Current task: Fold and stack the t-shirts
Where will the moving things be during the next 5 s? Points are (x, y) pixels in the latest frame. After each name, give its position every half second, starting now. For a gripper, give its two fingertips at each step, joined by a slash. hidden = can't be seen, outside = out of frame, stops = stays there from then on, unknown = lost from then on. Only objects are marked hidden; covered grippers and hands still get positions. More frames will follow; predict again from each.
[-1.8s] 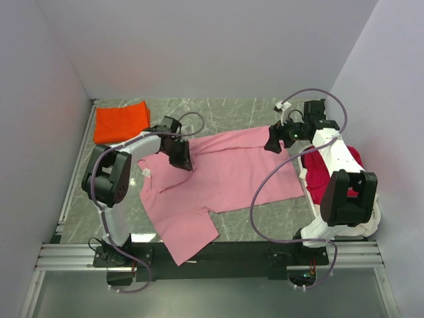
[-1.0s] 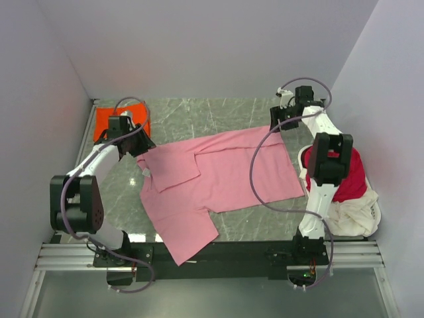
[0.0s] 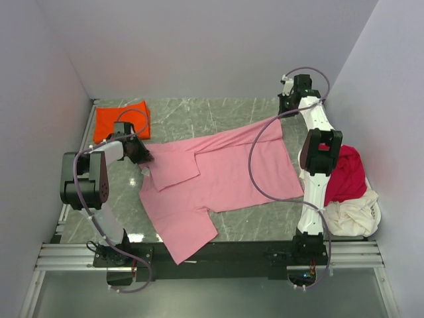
robot's left gripper: (150, 159)/(152, 157) (150, 158)/(153, 155) (149, 151)/(153, 148) (150, 152)/(154, 149) (150, 152)/(154, 149) (151, 155)/(154, 152) (148, 153)/(152, 150) (127, 122)/(146, 119) (165, 165)/(182, 167) (170, 220)/(186, 223) (175, 251)/(184, 257)
robot's right gripper: (279, 117)/(279, 117) (277, 122)/(282, 121) (273, 124)/(281, 123) (275, 129)/(283, 128) (279, 134)/(279, 134) (285, 138)/(285, 138) (282, 139)/(290, 137) (265, 137)/(272, 130) (252, 181)/(255, 158) (254, 185)/(256, 164) (257, 184)/(260, 164)

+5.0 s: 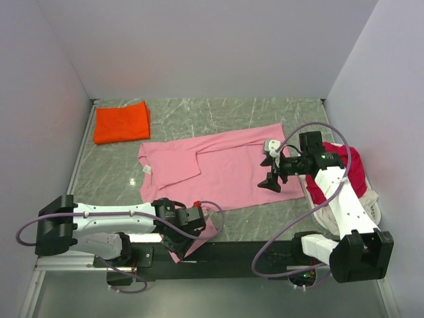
pink t-shirt: (210, 182) (210, 182) (210, 182) (212, 178) (215, 173) (217, 172) (217, 172) (217, 172) (216, 170) (216, 168) (215, 164)
robot's left gripper: (175, 251)/(184, 258) (175, 257)/(180, 261) (175, 257)/(175, 257) (180, 215)/(180, 215) (176, 190)/(176, 190) (176, 187)/(176, 187) (176, 187)/(176, 187) (176, 187)/(176, 187) (174, 183)/(175, 183) (171, 174)/(171, 174) (166, 158)/(166, 158)
robot's right gripper: (257, 184)/(260, 164) (259, 187)/(261, 167) (259, 188)/(261, 169) (261, 187)/(263, 168) (283, 192)/(282, 174) (290, 201)/(286, 188) (295, 200)/(293, 192) (294, 198)/(294, 198) (289, 185)/(289, 185) (289, 180)/(289, 180) (288, 167)/(288, 167)

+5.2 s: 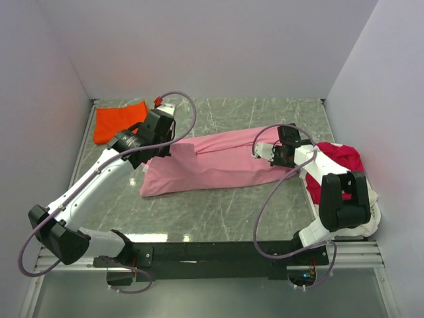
pink t-shirt: (215, 162) (215, 159) (215, 159) (215, 158) (215, 159) (215, 159) (215, 159) (215, 159) (214, 161) (212, 176) (211, 189)
robot's left gripper: (164, 147)/(164, 147) (163, 138)/(163, 138) (163, 135)/(163, 136) (166, 134)/(166, 134) (149, 134)/(165, 135) (133, 144)/(152, 138) (144, 189)/(154, 175) (146, 193)/(153, 179) (143, 189)/(143, 188) (133, 188)/(133, 187) (130, 177)/(136, 167)
robot's right gripper: (288, 161)/(288, 161) (285, 152)/(285, 152) (285, 151)/(285, 151) (285, 150)/(285, 150) (283, 150)/(285, 144) (255, 168)/(255, 159) (238, 180)/(237, 169) (238, 179)/(237, 170) (238, 178)/(238, 178) (225, 211)/(223, 208) (206, 173)/(208, 164)

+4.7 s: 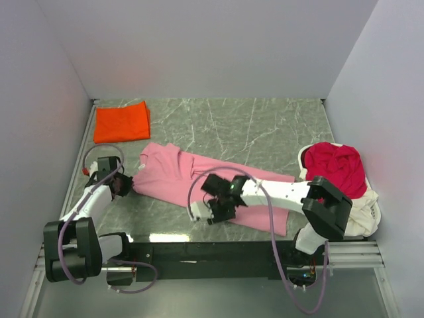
pink t-shirt: (212, 188) (211, 189) (211, 189) (211, 189) (212, 188) (224, 183) (244, 172) stops
robot's left gripper: (131, 185)/(132, 184) (127, 168)/(138, 156) (132, 167)/(143, 158) (133, 169)/(144, 160) (135, 170)/(146, 161) (137, 169)/(147, 161) (141, 165)/(152, 159) stops
robot's right gripper: (223, 220)/(220, 212) (193, 162)/(198, 155) (191, 163)/(198, 159) (190, 157)/(198, 152) (193, 160)/(194, 159) (215, 147)/(215, 147) (244, 136)/(248, 136) (237, 111)/(243, 114) (235, 118)/(240, 121) (234, 119)/(237, 122) (234, 118)/(234, 118)

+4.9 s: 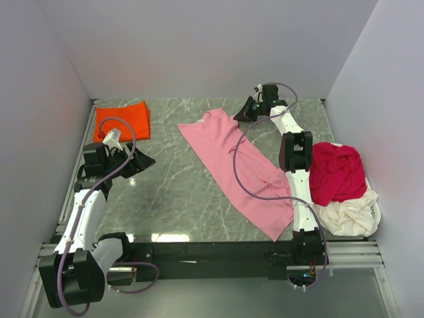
robot's left gripper: (143, 166)/(154, 160) (143, 166)/(154, 161) (144, 166)/(154, 161) (143, 166)/(154, 161) (144, 166)/(155, 161) (176, 137)/(185, 131) (206, 137)/(213, 130) (211, 137)/(216, 131) (214, 133)/(216, 130) (216, 130)/(216, 130) (215, 129)/(215, 129)
robot's right gripper: (234, 118)/(234, 118) (235, 113)/(235, 113) (226, 115)/(227, 115) (204, 139)/(208, 136) (233, 125)/(239, 119) (239, 131)/(242, 124) (238, 132)/(242, 126) (238, 133)/(242, 127) (238, 135)/(242, 128) stops

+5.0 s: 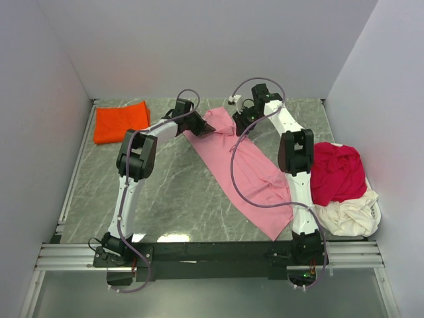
robot's left gripper: (215, 129)/(215, 129) (215, 129)/(215, 129) (215, 129)/(215, 129) (211, 127)/(211, 127) (211, 125)/(211, 125) (211, 122)/(211, 122) (210, 123)/(210, 123) (206, 122)/(207, 121) (188, 107)/(196, 102) (184, 129)/(191, 125) (205, 122)/(208, 120)
robot's right gripper: (237, 135)/(239, 130) (237, 134)/(239, 131) (237, 134)/(237, 134) (242, 136)/(242, 136) (243, 139)/(243, 139) (239, 139)/(239, 139) (240, 140)/(240, 140) (238, 149)/(239, 146) (249, 137)/(250, 133) (247, 156)/(248, 152) (237, 144)/(238, 140)

